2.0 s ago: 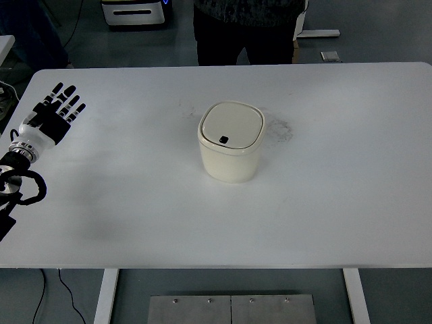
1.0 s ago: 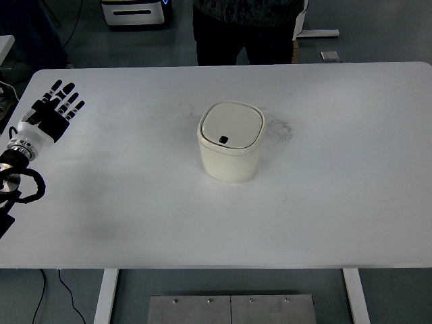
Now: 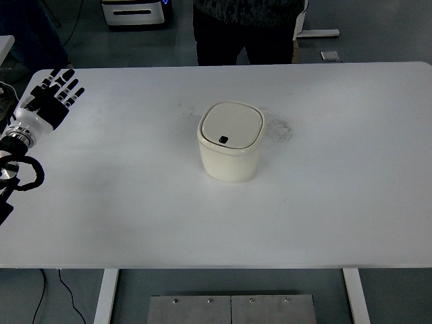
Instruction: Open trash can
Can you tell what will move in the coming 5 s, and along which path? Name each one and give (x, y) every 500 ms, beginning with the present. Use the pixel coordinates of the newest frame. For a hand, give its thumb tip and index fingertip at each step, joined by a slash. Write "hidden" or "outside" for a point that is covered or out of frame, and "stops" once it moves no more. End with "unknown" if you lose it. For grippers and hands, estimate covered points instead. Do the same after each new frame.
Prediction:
black and white robot hand: (73, 71)/(59, 67) (103, 66)/(94, 47) (134, 62)/(130, 27) (174, 108)/(198, 53) (178, 145)/(216, 95) (185, 157)/(228, 109) (191, 163)/(237, 116) (192, 167)/(237, 122) (192, 174)/(237, 130) (191, 175)/(236, 131) (194, 176)/(239, 132)

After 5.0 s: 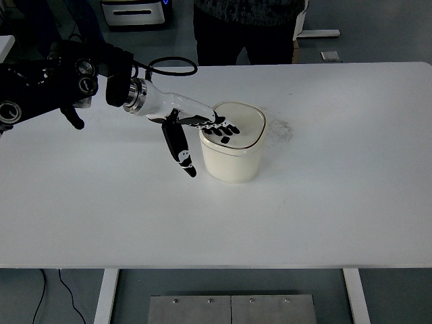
cream lidded trash can: (233, 142) (234, 142) (234, 142) (234, 142) (234, 142) (232, 138) (232, 132) (233, 123) stops
black and white robot hand: (194, 176)/(239, 132) (195, 177)/(240, 133) (194, 177)/(240, 134) (194, 177)/(240, 134) (194, 178)/(239, 134) (199, 156)/(240, 109) (202, 124)/(234, 74) (189, 48)/(192, 6) (136, 14)/(120, 2) (93, 42)/(71, 27) (81, 67)/(57, 67)

